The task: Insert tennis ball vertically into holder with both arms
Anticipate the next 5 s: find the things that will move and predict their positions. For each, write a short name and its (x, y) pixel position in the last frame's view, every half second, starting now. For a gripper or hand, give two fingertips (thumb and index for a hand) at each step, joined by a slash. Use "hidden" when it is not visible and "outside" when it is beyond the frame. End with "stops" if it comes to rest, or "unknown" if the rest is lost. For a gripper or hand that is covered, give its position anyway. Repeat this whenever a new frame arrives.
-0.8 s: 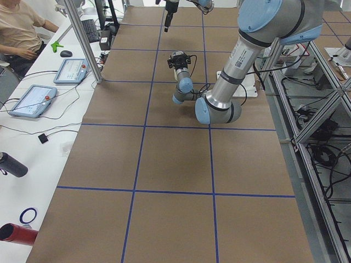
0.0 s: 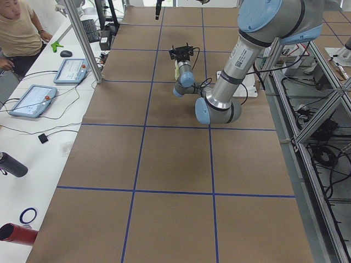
hand on the left: (12, 62)/(13, 67) (11, 63)/(12, 67) (11, 63)/(11, 68) (10, 63)/(10, 67) (9, 63)/(9, 67) (7, 63)/(7, 67) (6, 66)/(6, 70) (5, 68)/(4, 73) (17, 61)/(18, 65) (43, 43)/(46, 47) (43, 44)/(47, 48)
hand on the right: (47, 39)/(50, 39) (46, 39)/(50, 39) (46, 39)/(49, 39) (44, 38)/(48, 39) (42, 38)/(46, 39) (41, 38)/(44, 39) (39, 39)/(42, 41) (36, 41)/(40, 43) (28, 32)/(29, 30) (14, 13)/(13, 5) (16, 15)/(15, 6)
robot's left gripper: (173, 46)/(186, 44) (167, 36)/(181, 33) (151, 50)/(164, 46) (141, 65)/(155, 59) (123, 86)/(137, 78) (108, 97)/(121, 86) (112, 119)/(122, 105) (112, 123)/(122, 108) (112, 128)/(120, 112) (114, 136)/(120, 118) (104, 150)/(112, 133)
robot's right gripper: (158, 20)/(159, 13) (155, 16)/(155, 8) (158, 12)/(157, 6) (167, 2)/outside (170, 2)/outside stops

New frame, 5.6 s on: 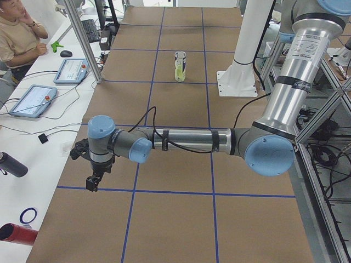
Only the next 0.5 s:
robot's left gripper: (95, 189)/(108, 173) (115, 193)/(124, 174)

